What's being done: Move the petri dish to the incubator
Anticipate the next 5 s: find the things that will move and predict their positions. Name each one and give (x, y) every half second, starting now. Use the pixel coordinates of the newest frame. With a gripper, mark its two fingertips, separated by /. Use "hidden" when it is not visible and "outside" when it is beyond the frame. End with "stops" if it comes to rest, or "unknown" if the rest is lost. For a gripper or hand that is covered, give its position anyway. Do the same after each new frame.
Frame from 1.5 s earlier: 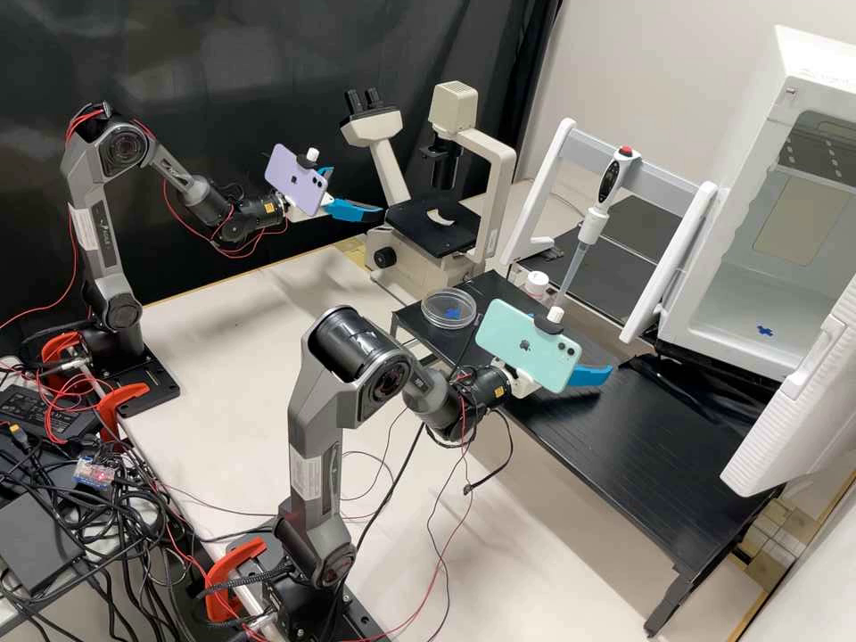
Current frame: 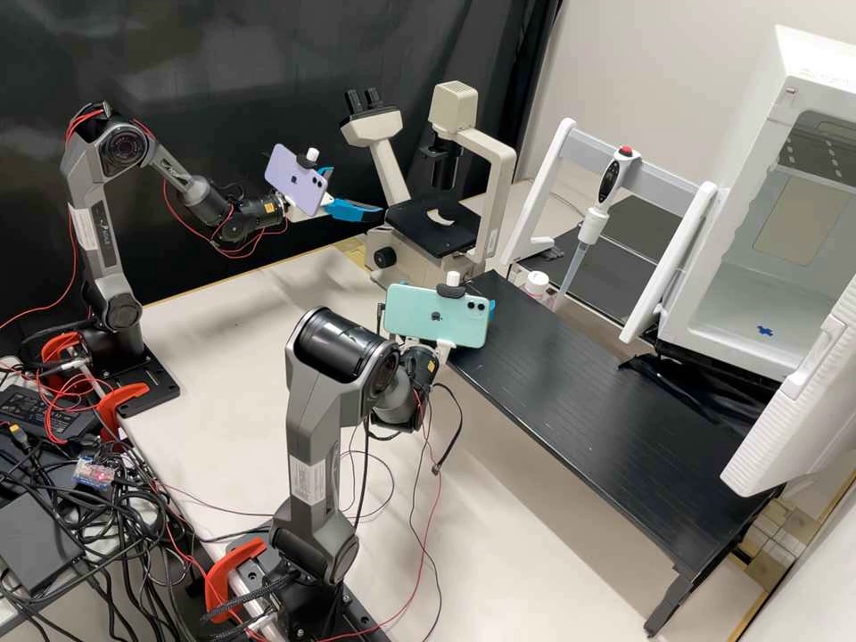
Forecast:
clear petri dish: hidden hidden hidden (448, 308) (462, 311) (534, 330) (663, 360) (764, 352) (768, 344) (772, 336) (776, 329)
robot's right gripper: (489, 306)/(415, 289) (474, 315)/(425, 302) (476, 315)/(427, 303) (475, 315)/(426, 302) (477, 318)/(428, 304) (555, 342)/(506, 318) (693, 381)/(643, 341) (793, 374)/(740, 329) (799, 343)/(748, 305) (814, 350)/(766, 312) (813, 362)/(742, 310)

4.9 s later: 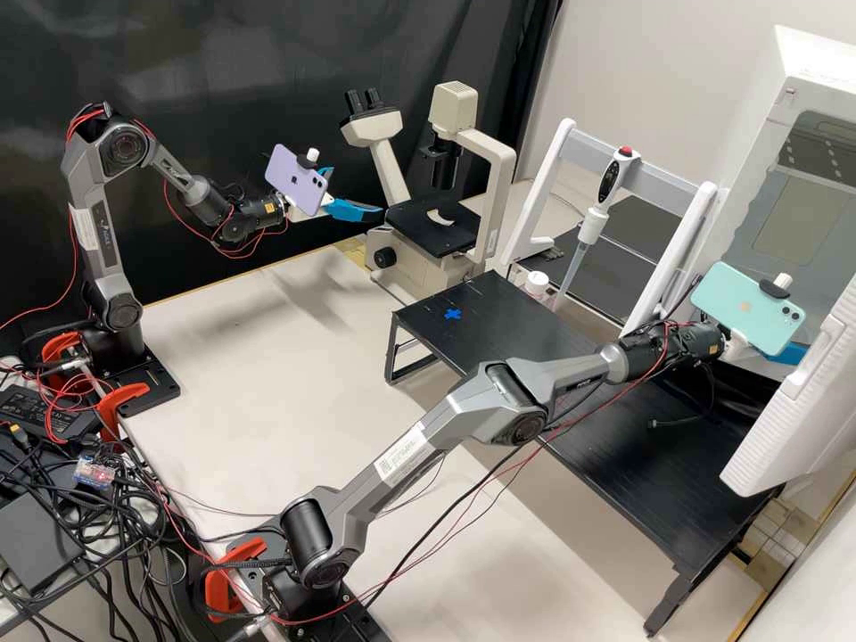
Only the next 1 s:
robot's right gripper: (819, 358)/(748, 306) (801, 373)/(733, 320) (770, 395)/(702, 331)

